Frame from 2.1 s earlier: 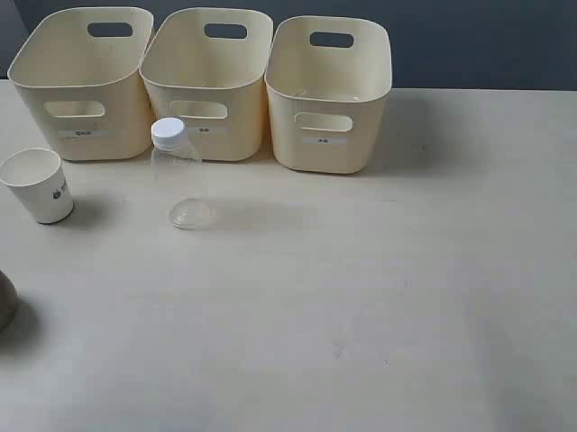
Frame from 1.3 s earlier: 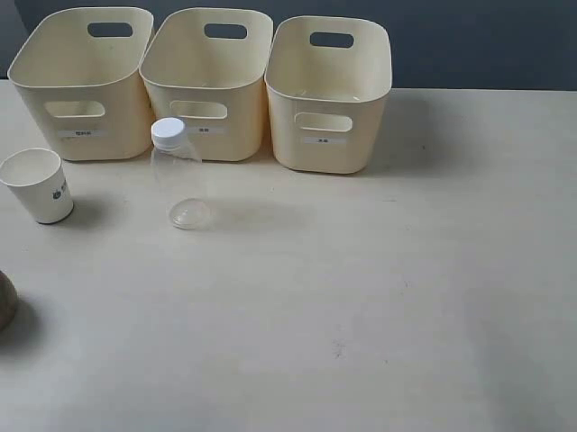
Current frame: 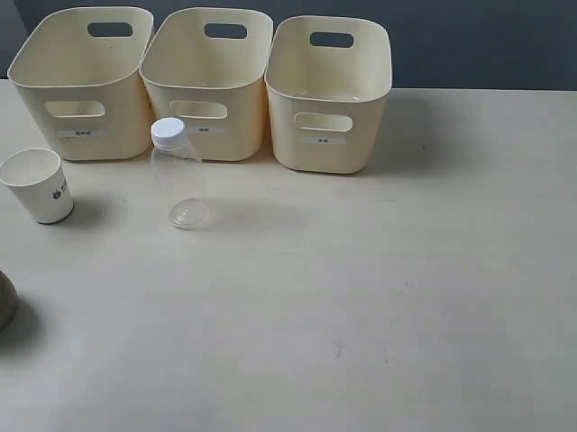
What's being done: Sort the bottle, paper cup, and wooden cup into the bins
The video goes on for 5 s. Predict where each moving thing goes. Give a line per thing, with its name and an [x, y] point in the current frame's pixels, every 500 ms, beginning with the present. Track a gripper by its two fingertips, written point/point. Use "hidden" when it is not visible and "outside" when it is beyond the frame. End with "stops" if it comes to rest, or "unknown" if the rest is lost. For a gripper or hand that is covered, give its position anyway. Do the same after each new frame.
robot's right gripper: outside outside [215, 20]/[215, 20] [153, 76]/[194, 39] [106, 116]/[159, 82] [113, 138]/[162, 106] [120, 137]/[169, 106] [123, 139]/[171, 110] [134, 144]/[178, 117] [123, 141]/[162, 116] [134, 154]/[162, 134]

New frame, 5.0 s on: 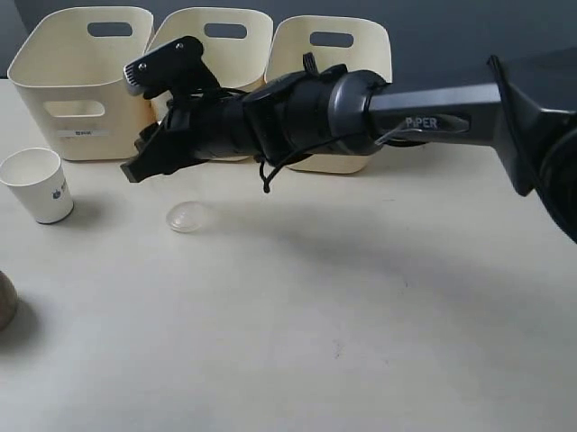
clear plastic bottle with white cap: [176, 177] [164, 142] [134, 92] [104, 41] [96, 19] [110, 35] [103, 70] [90, 113] [90, 113] hidden hidden
robot's right gripper: [134, 154]/[162, 134] [119, 116]/[149, 94] outside outside outside outside outside [37, 12]/outside [39, 75]/[52, 41] [100, 186]/[97, 152] [97, 216]/[76, 171]

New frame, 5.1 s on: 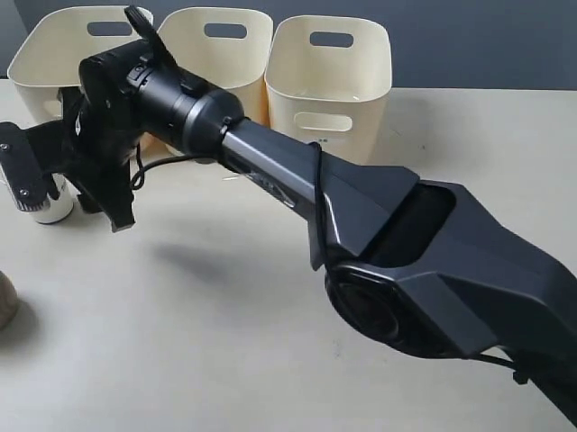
white paper cup: [39, 185] [39, 185] [39, 185] [39, 185] [39, 185] [39, 185] [45, 183] [56, 179] [60, 170] [61, 114] [61, 23]
robot's right gripper: [89, 212]/[67, 166] [62, 210]/[35, 164] [46, 203]/[22, 156] [49, 207]/[36, 162] [50, 205]/[39, 159] [47, 207]/[37, 161] [58, 225]/[48, 181] [53, 202]/[53, 201] [69, 203]/[69, 202] [62, 157]/[61, 156] [95, 19]/[95, 17]

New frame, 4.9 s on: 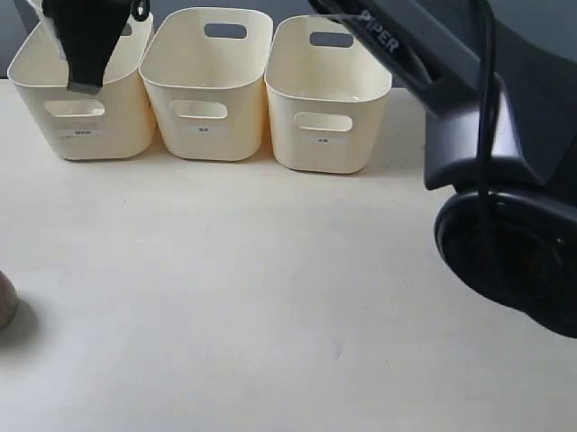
white paper cup: [61, 23] hidden hidden [206, 51] [204, 94] [202, 97] hidden hidden [202, 97] stops
robot's right gripper: [73, 42]/[73, 40] [159, 24]/[159, 23] [182, 13]/[183, 12] [182, 22]/outside [182, 25]/outside [156, 114]/[164, 73] [65, 166]/[62, 120] [47, 244]/[36, 208] [39, 283]/[17, 248] [34, 290]/outside [14, 292]/outside

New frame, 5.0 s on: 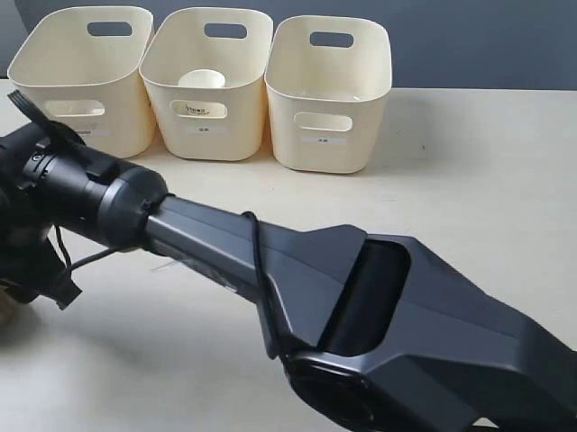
robot's right gripper: [14, 292]/outside outside outside outside outside outside [0, 215]/outside [60, 76]/[58, 68] outside outside outside

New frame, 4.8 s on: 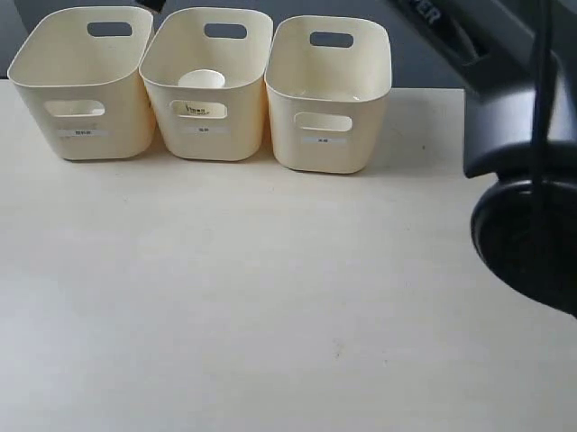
brown wooden cup: hidden [341, 0] [395, 4] [376, 12] [359, 28] [349, 77] [322, 109] [340, 115] [343, 111] stops
robot's right gripper: outside [323, 0]/outside [379, 25]/[383, 20] [348, 28]/[352, 24] [342, 40]/[346, 36] [327, 46]/[345, 32] [324, 39]/[354, 15] outside outside outside outside

